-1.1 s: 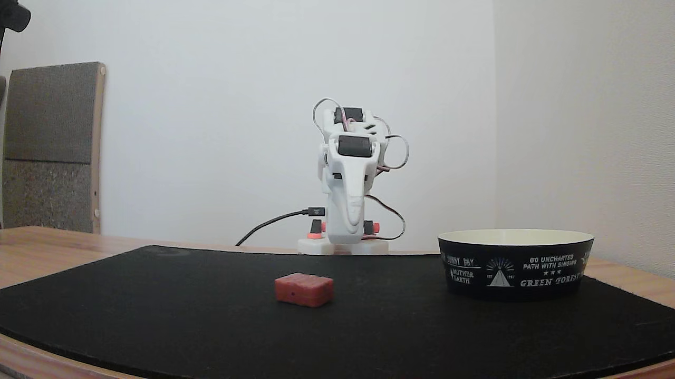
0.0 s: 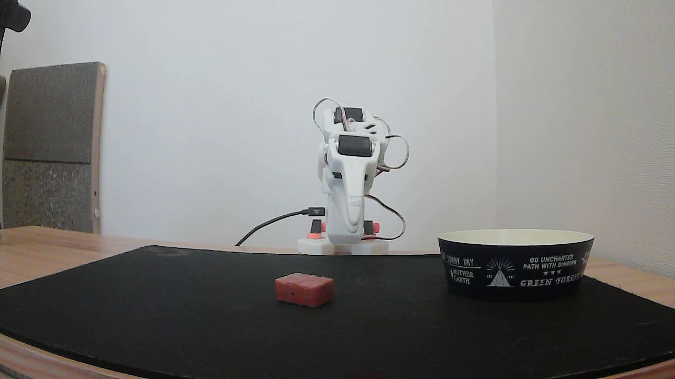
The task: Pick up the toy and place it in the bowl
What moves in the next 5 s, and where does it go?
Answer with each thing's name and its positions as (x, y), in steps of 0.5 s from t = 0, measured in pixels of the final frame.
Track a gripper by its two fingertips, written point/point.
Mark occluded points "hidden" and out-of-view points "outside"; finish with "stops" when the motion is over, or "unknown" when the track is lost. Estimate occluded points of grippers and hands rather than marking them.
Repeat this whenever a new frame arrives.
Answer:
red toy block: (304, 290) (304, 290) (304, 290) (304, 290) (304, 290) (303, 289) (303, 289) (305, 258) hidden hidden hidden
white robot gripper: (354, 224)/(352, 233) (343, 195)/(344, 222) (332, 165)/(335, 212) (289, 202)/(314, 225) (269, 266)/(310, 260) (288, 296)/(321, 281) (284, 303)/(308, 287) (283, 273)/(307, 261) (371, 226)/(368, 233) (480, 177)/(445, 208) (443, 185)/(419, 209)

